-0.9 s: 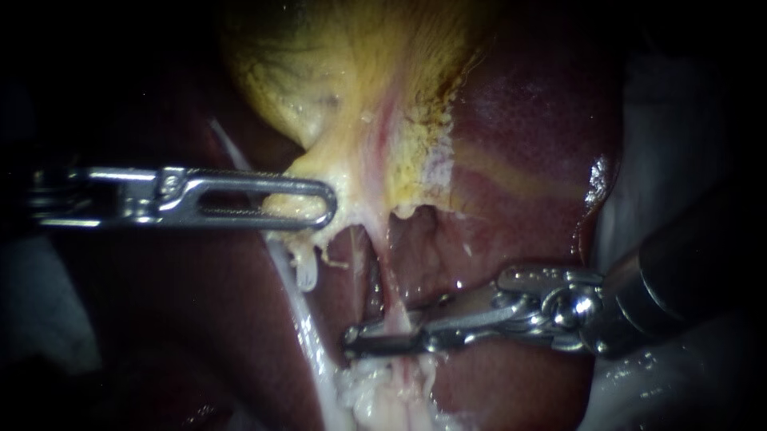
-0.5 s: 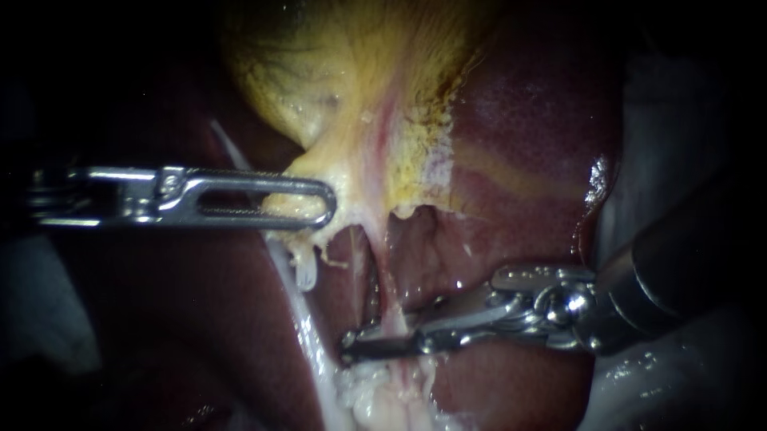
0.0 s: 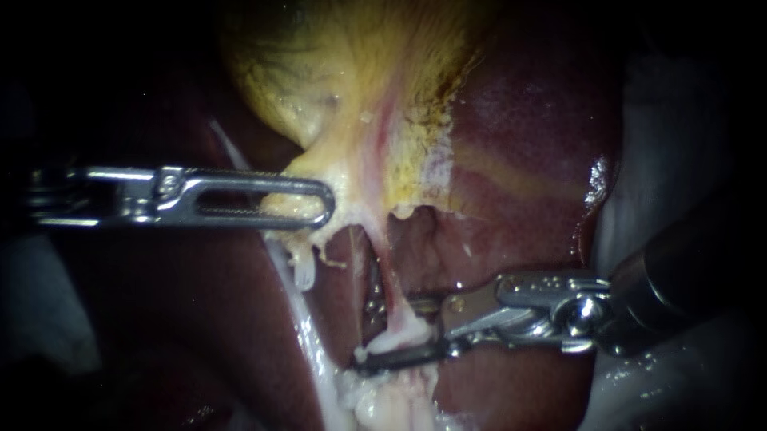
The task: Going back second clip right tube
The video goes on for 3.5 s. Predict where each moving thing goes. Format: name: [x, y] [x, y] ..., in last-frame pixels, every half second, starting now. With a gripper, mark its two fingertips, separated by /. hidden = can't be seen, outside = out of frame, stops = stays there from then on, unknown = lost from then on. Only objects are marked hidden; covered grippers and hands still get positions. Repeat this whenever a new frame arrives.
white surgical clip: [394, 336] [411, 323] [428, 309] [419, 311] [404, 317] [388, 323] [399, 317] [405, 314]
white surgical clip: [394, 362] [407, 351] [419, 341] [414, 342] [404, 345] [394, 348] [401, 344] [405, 341]
yellow gallbladder: [355, 98] [354, 98] [354, 97] [354, 97] [354, 98] [355, 98] [364, 100] [370, 101]
thin pink tissue tube: [389, 287] [401, 283] [413, 279] [409, 281] [400, 285] [391, 289] [404, 284] [412, 281]
left gripper: [333, 202]/[330, 207] [332, 201]/[328, 205] [330, 199]/[326, 204] [330, 200]/[326, 205] [330, 201]/[327, 206] [331, 202]/[327, 207] [364, 206]/[359, 211] [383, 208]/[379, 213]
right gripper: [370, 306]/[357, 366] [397, 290]/[387, 355] [424, 273]/[417, 345] [439, 246]/[435, 322] [451, 218]/[451, 296] [464, 189]/[466, 271] [468, 191]/[470, 271] [471, 192]/[472, 272]

